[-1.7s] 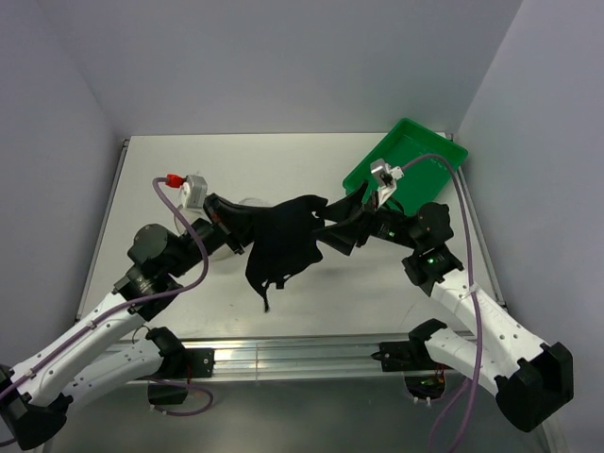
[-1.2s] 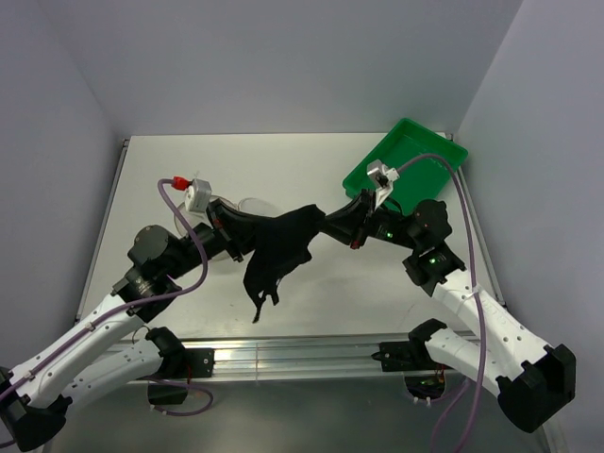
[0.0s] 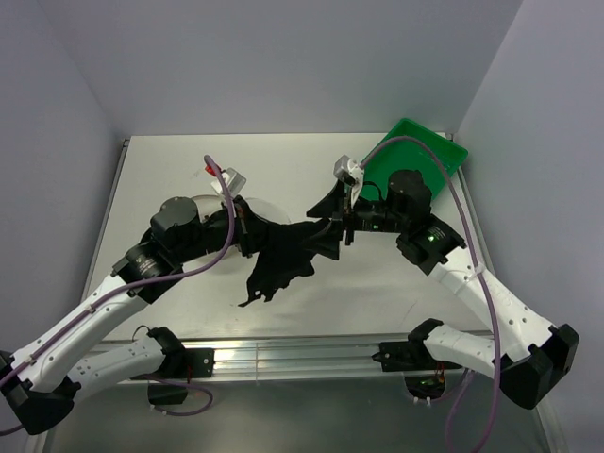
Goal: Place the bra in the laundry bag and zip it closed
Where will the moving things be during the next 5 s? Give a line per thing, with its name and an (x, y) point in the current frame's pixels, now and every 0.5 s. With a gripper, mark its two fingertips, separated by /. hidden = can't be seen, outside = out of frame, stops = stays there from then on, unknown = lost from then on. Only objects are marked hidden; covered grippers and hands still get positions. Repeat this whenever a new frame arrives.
black bra: (283, 254) (284, 255) (282, 243) (274, 212) (249, 183) (213, 178) (215, 191) (215, 211) (216, 221) (228, 219) (233, 220)
white mesh laundry bag: (225, 226) (225, 226) (225, 226) (225, 226) (226, 226) (229, 226) (230, 227) (233, 227) (236, 229) (246, 223) (249, 224)
robot's left gripper: (286, 230)/(286, 230) (289, 233)/(289, 233) (262, 210)/(278, 217) (180, 219)/(198, 212) (165, 241)/(178, 230) (189, 233)/(189, 233) (191, 232)/(191, 232) (196, 222)/(196, 222) (196, 228)/(196, 228) (212, 238)/(212, 238) (218, 238)/(218, 238)
robot's right gripper: (299, 244)/(305, 215) (290, 266)/(289, 237) (287, 247)/(287, 244) (288, 229)/(288, 226) (247, 170)/(248, 168) (217, 176)/(219, 174) (219, 193)/(221, 192) (212, 216)/(214, 214) (210, 240)/(211, 238) (217, 223)/(220, 222) (218, 223)/(234, 220)

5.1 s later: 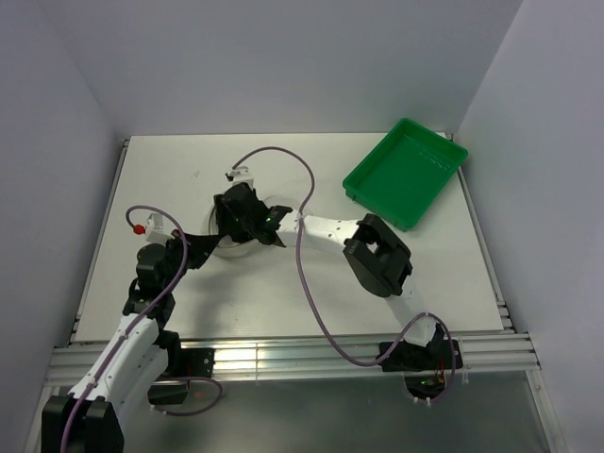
black bra: (233, 220) (234, 220) (234, 220) (236, 220) (247, 221) (264, 226) (266, 236) (264, 244) (264, 245) (265, 241) (266, 237)
white mesh laundry bag: (249, 225) (249, 225) (248, 225) (250, 224) (260, 222) (268, 228) (264, 234) (261, 236) (262, 235) (264, 232) (265, 227)
robot's left gripper: (218, 237)/(218, 237) (217, 234)/(217, 234) (217, 234)/(217, 234) (217, 235)/(217, 235) (220, 227)/(220, 227) (238, 222)/(238, 222) (241, 223)/(241, 223) (241, 222)/(241, 222) (241, 218)/(241, 218) (243, 211)/(243, 211) (243, 208)/(243, 208)
robot's right gripper: (219, 221)/(239, 216) (222, 206)/(251, 198) (300, 228)/(322, 240) (297, 220)/(303, 227) (306, 187)/(306, 187) (318, 202)/(318, 202) (213, 212)/(238, 199) (294, 215)/(306, 214) (279, 229)/(296, 236) (288, 229)/(300, 237) (290, 231)/(304, 241)

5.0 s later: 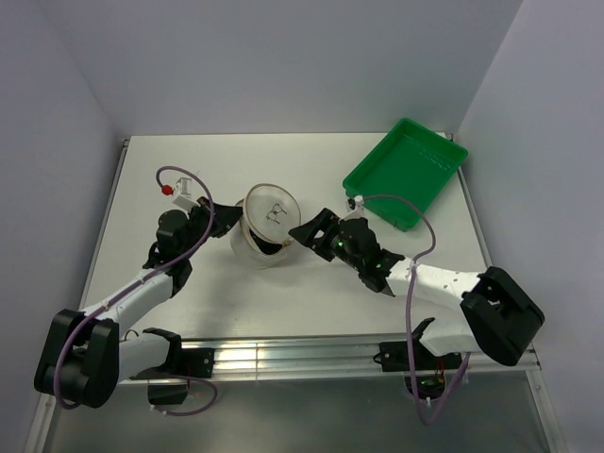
robot's left gripper: (243, 208)/(243, 208) (244, 208)/(244, 208) (244, 207)/(244, 206) (219, 204)/(232, 196) (278, 235)/(286, 237) (276, 228)/(288, 234) (276, 231)/(290, 239) (276, 233)/(290, 241) (279, 233)/(287, 238) (283, 233)/(283, 233) (272, 235)/(272, 235)
robot's right gripper: (291, 231)/(306, 241) (289, 228)/(302, 241) (290, 224)/(294, 228) (293, 226)/(294, 227) (291, 222)/(292, 223) (285, 225)/(286, 225) (287, 224)/(288, 225) (288, 224)/(289, 225) stops

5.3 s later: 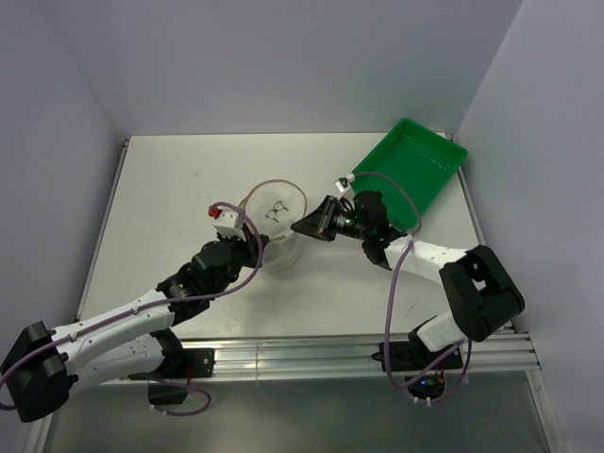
white mesh laundry bag: (273, 225) (267, 233) (267, 234) (265, 234) (267, 231) (263, 235) (264, 241) (271, 238) (267, 239) (262, 242) (261, 234)
robot's left gripper: (264, 235)/(264, 235) (265, 235)/(265, 235) (273, 236)/(273, 236) (273, 239)/(273, 239) (248, 241)/(248, 241) (257, 237)/(257, 237) (272, 237)/(272, 237) (251, 240)/(251, 240) (263, 239)/(263, 239) (269, 239)/(269, 239) (248, 244)/(248, 244)
robot's right gripper: (294, 225)/(294, 225) (298, 210)/(314, 217) (282, 231)/(293, 237) (285, 231)/(285, 231) (294, 217)/(294, 217) (288, 226)/(305, 229) (277, 236)/(279, 237) (302, 213)/(302, 213) (289, 227)/(305, 231) (280, 240)/(284, 242) (289, 218)/(289, 218)

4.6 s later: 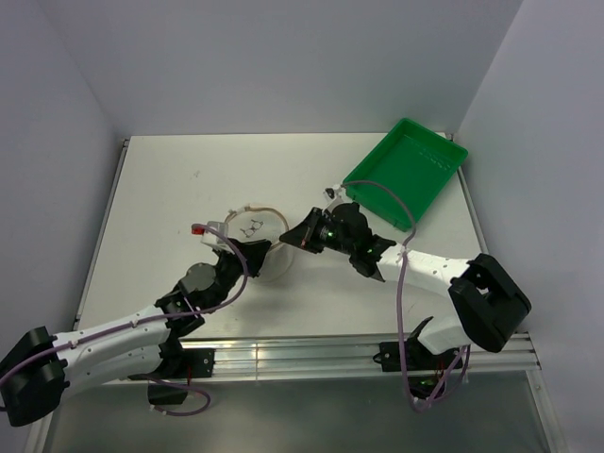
white mesh laundry bag: (261, 243) (261, 231) (263, 236) (260, 236) (259, 239) (257, 238) (250, 237) (256, 241) (256, 249) stops
robot's left gripper: (268, 240)/(268, 240) (243, 244)/(243, 244) (262, 240)/(262, 240) (262, 238)/(262, 238) (262, 238)/(262, 238) (254, 241)/(254, 241) (238, 246)/(238, 246) (263, 237)/(263, 237) (266, 242)/(266, 242) (266, 244)/(266, 244) (268, 248)/(268, 248)
robot's right gripper: (282, 237)/(282, 237) (285, 209)/(285, 209) (276, 239)/(290, 242) (269, 234)/(281, 238) (271, 223)/(282, 226) (275, 219)/(275, 219) (268, 215)/(271, 216) (273, 230)/(285, 234) (265, 218)/(277, 222) (265, 230)/(271, 231) (270, 223)/(270, 223)

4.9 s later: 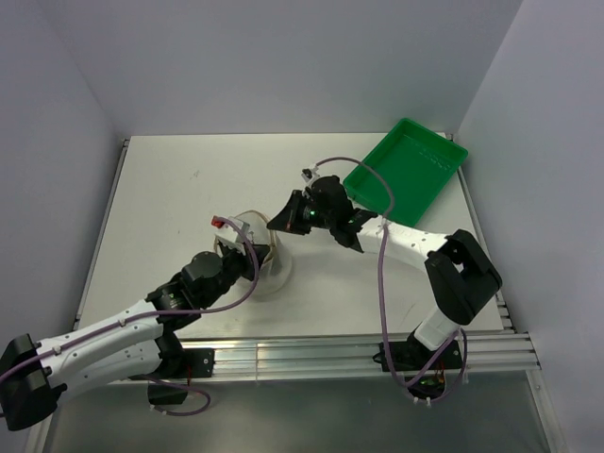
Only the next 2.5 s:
white mesh laundry bag: (255, 253) (259, 237) (259, 229) (258, 225) stops
robot's left gripper: (269, 247)/(269, 247) (250, 252)/(250, 252) (234, 251)/(234, 251) (232, 224)/(232, 224) (211, 222)/(241, 221) (204, 217)/(237, 219)
robot's right gripper: (269, 224)/(269, 224) (277, 206)/(277, 206) (288, 187)/(288, 187) (264, 200)/(264, 200) (260, 194)/(280, 201) (316, 188)/(338, 188)

